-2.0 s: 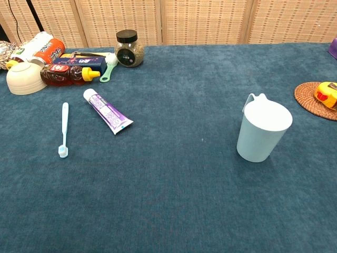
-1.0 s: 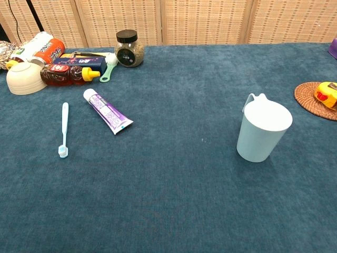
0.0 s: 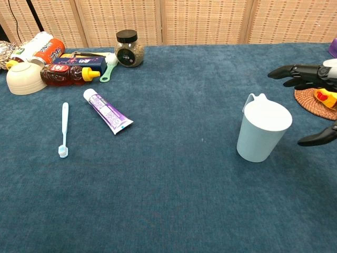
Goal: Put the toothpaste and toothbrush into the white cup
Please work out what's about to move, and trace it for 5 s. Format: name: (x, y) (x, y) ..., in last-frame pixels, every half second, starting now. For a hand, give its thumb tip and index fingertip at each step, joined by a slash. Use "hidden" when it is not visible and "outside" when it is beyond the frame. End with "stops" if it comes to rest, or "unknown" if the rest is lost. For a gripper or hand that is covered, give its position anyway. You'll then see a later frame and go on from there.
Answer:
white plastic cup: (262, 129) (262, 129) (262, 129) (258, 131) (230, 100) (180, 97) (168, 102) (171, 103) stops
right robot hand: (299, 143)/(269, 75) (268, 145)/(252, 81) (246, 141)/(241, 80) (240, 136)/(236, 109) (212, 105)/(209, 79) (163, 106)/(158, 81) (151, 113)/(146, 89) (158, 118)/(143, 67) (157, 104)/(142, 55) (188, 62)/(171, 1) outside

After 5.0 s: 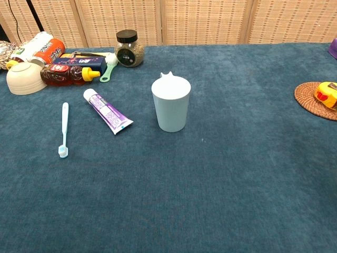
purple toothpaste tube: (107, 112) (107, 112) (107, 112) (106, 112) (103, 112) (97, 102) (93, 94) (94, 83) (95, 53) (99, 25) (138, 44)
left robot hand: outside (52, 114)/(99, 62) (86, 127)/(133, 87) (103, 134)/(138, 107) (106, 133)/(126, 115) (100, 121)/(116, 104) (90, 107)/(104, 90) (89, 93)/(101, 77) (86, 61)/(97, 38) (79, 21)/(92, 6) (123, 43)/(135, 14)

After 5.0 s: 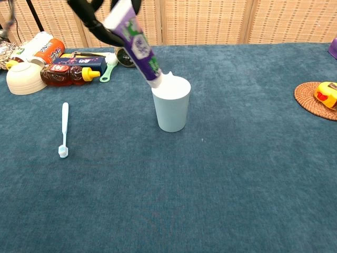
purple toothpaste tube: (138, 44) (156, 54) (159, 79) (164, 87) (170, 90) stops
left robot hand: (123, 43)/(135, 14) (145, 56)/(157, 29) (149, 79)/(159, 55) (154, 82)/(167, 60) (138, 64)/(161, 34) (89, 67)/(119, 29) (58, 110)/(86, 83) (52, 131)/(76, 115) (57, 134)/(76, 121) (59, 136)/(71, 127) (61, 135)/(72, 127)

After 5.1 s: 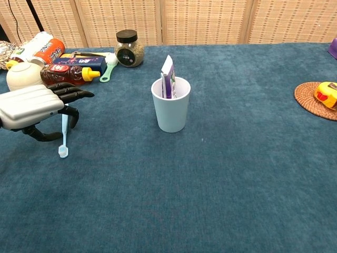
light blue toothbrush: (64, 130) (66, 131) (67, 119) (68, 95) (82, 62) (107, 32) (134, 31) (149, 40) (155, 52) (167, 78) (168, 78)
left robot hand: (62, 135)/(72, 127) (64, 133)/(71, 130) (65, 122)/(71, 120) (70, 100)/(76, 97) (87, 70)/(93, 65) (110, 42)/(115, 37) (134, 36)/(140, 32) (149, 45)/(154, 40) (154, 57)/(161, 52) (151, 51)/(161, 12) (54, 21)/(66, 0)

